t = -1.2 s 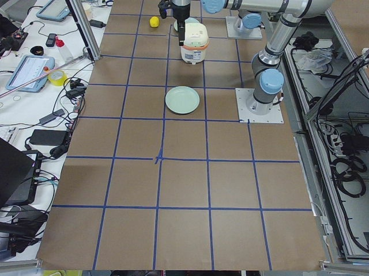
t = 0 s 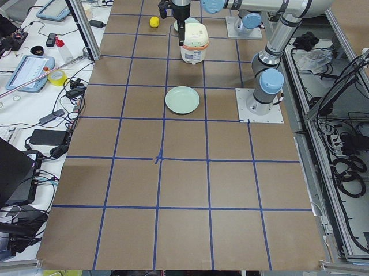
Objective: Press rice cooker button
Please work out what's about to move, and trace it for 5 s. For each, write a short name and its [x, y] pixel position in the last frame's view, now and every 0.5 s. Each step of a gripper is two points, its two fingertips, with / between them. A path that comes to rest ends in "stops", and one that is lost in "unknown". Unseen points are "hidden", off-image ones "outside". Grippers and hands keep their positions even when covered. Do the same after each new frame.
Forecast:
right black gripper: outside outside outside outside outside [194, 12]/[194, 11] [194, 16]/[194, 15] [194, 20]/[194, 19] [193, 22]/[193, 21] [193, 24]/[193, 23] [193, 25]/[193, 24]

